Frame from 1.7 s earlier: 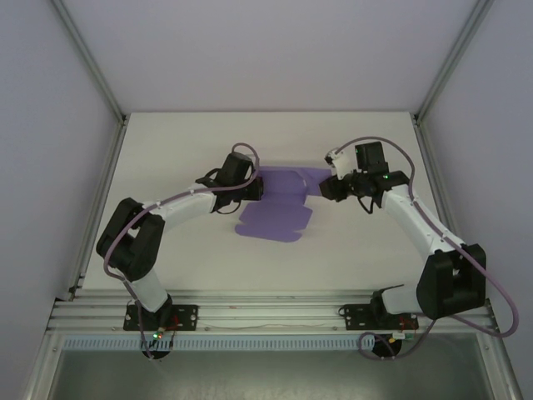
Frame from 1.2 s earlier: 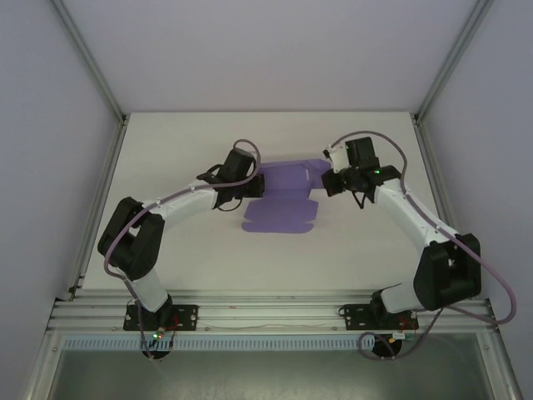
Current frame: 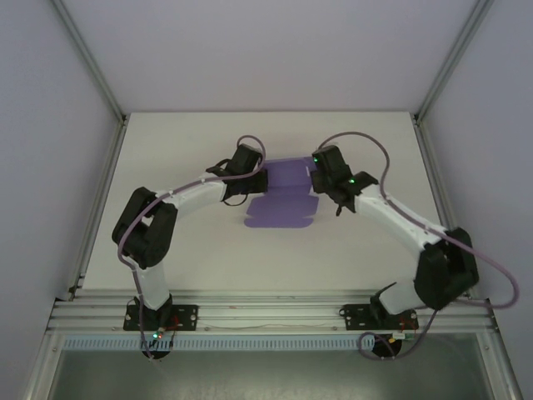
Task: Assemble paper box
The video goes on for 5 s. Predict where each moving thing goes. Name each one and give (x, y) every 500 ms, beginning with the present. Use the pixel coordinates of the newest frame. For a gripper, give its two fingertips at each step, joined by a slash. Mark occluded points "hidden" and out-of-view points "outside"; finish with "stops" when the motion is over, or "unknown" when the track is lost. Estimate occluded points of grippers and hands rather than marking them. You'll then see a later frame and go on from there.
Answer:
purple paper box: (282, 191) (282, 191) (282, 191) (281, 191) (279, 190) (281, 188) (284, 185) (287, 185) (289, 188) (295, 187) (302, 184)
robot's left gripper: (265, 181)/(266, 181) (267, 179)/(268, 179) (267, 176)/(268, 176) (267, 176)/(268, 176) (264, 176)/(265, 176) (265, 176)/(266, 177) (265, 176)/(266, 177) (265, 175)/(266, 175) (271, 177)/(272, 177) (274, 179)/(275, 179) (280, 175)/(281, 175)
robot's right gripper: (314, 178)/(329, 172) (346, 169)/(373, 165) (319, 176)/(335, 171) (302, 179)/(311, 174) (293, 183)/(307, 173) (293, 183)/(306, 174) (296, 178)/(304, 173) (296, 176)/(308, 170) (297, 182)/(312, 172) (309, 177)/(315, 173) (322, 166)/(327, 164)

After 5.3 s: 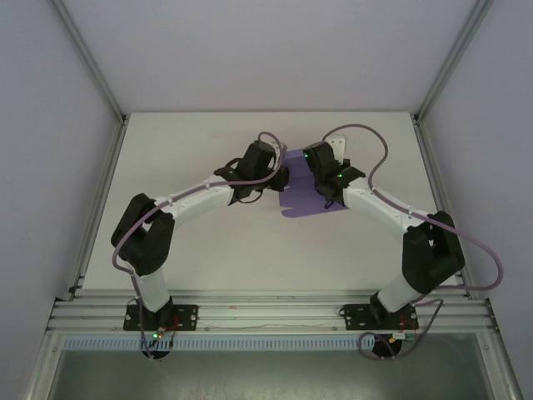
purple paper box: (309, 182) (310, 181) (304, 185) (300, 190) (299, 192) (297, 192) (294, 194) (294, 196) (294, 196) (299, 189) (302, 185)
robot's right gripper: (332, 163)/(336, 162) (335, 160)/(338, 159) (322, 169)/(341, 164) (312, 168)/(340, 155) (332, 169)/(348, 162) (332, 178)/(339, 174) (323, 179)/(330, 173) (321, 192)/(328, 183) (321, 190)/(324, 184) (315, 177)/(322, 172) (320, 170)/(323, 169)

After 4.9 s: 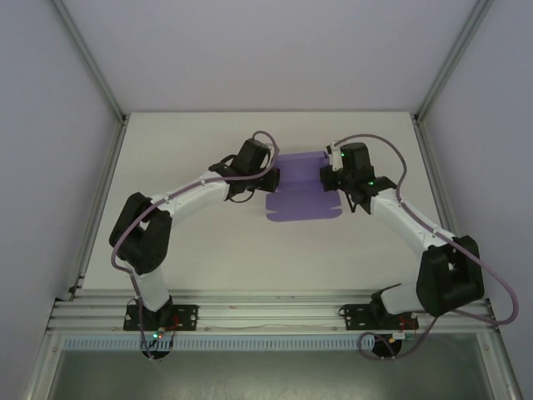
robot's right gripper: (320, 171)/(323, 170) (328, 162)/(331, 162) (316, 165)/(321, 164) (305, 165)/(326, 156) (322, 177)/(347, 162) (324, 187)/(334, 180) (318, 180)/(325, 174) (315, 165)/(317, 164) (321, 163)/(323, 162) (306, 166)/(310, 165) (300, 169)/(320, 160)

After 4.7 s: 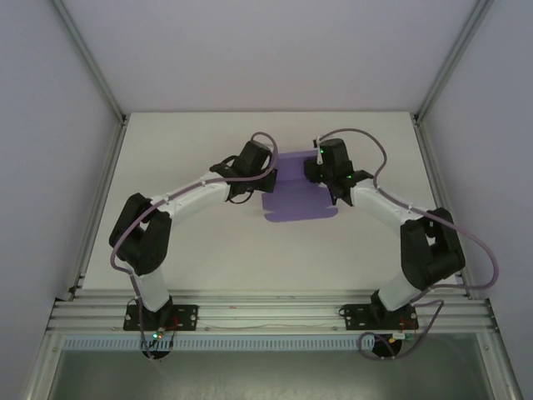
robot's right gripper: (304, 165)/(312, 162) (298, 176)/(324, 163) (304, 172)/(334, 163) (317, 170)/(343, 165) (334, 179)/(344, 177) (335, 179)/(358, 174) (337, 179)/(354, 177) (315, 183)/(324, 178) (319, 185)/(326, 181) (319, 191)/(325, 184) (315, 186)/(321, 181)

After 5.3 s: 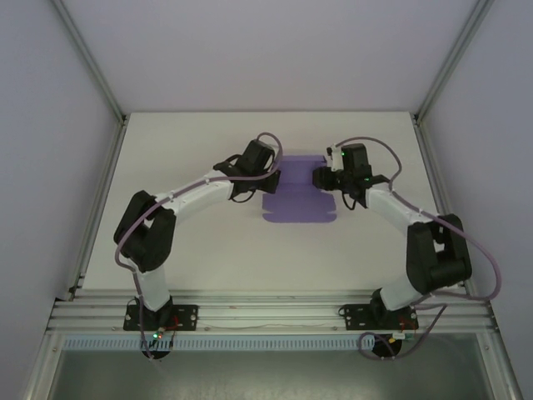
purple paper box: (300, 188) (296, 200) (291, 211) (289, 211) (288, 209) (288, 209) (288, 209) (286, 206) (283, 197) stops
robot's left gripper: (275, 177)/(276, 178) (277, 187)/(278, 187) (272, 191)/(273, 192) (272, 189)/(273, 190) (271, 189)/(272, 189) (270, 188)/(272, 189) (269, 188)/(273, 189) (270, 187)/(271, 188) (257, 170)/(258, 170) (263, 177)/(264, 177) (266, 177)/(267, 177)
robot's right gripper: (311, 176)/(321, 173) (308, 185)/(318, 182) (324, 160)/(332, 158) (294, 175)/(296, 175) (284, 175)/(285, 175) (283, 177)/(284, 176) (281, 180)/(281, 180) (285, 182)/(299, 177) (338, 167)/(361, 164) (316, 183)/(324, 175) (306, 186)/(313, 177)

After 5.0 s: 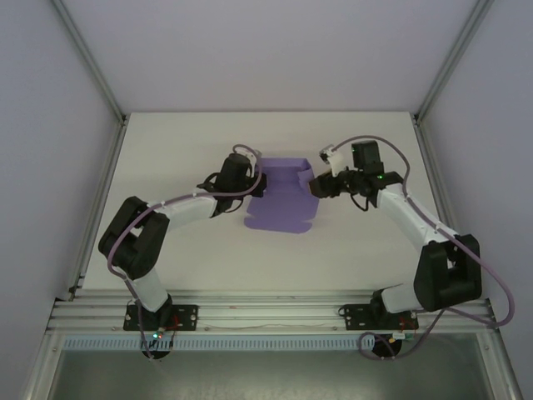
purple paper box: (282, 194) (288, 185) (294, 177) (294, 180) (291, 186) (289, 192) (259, 207) (252, 211) stops
robot's left gripper: (266, 177)/(266, 177) (267, 175)/(268, 175) (270, 171)/(271, 171) (272, 169)/(273, 170) (271, 172)/(272, 172) (271, 173)/(272, 174) (262, 175)/(262, 176) (258, 194)/(258, 195) (261, 195)/(259, 204) (265, 185)/(262, 210) (253, 139)/(268, 168)
robot's right gripper: (306, 185)/(313, 177) (299, 170)/(307, 164) (311, 152)/(311, 152) (313, 152)/(313, 152) (303, 160)/(326, 152) (318, 159)/(350, 150) (350, 163)/(385, 165) (348, 174)/(383, 173) (344, 173)/(378, 171) (339, 177)/(372, 172) (339, 173)/(370, 170)

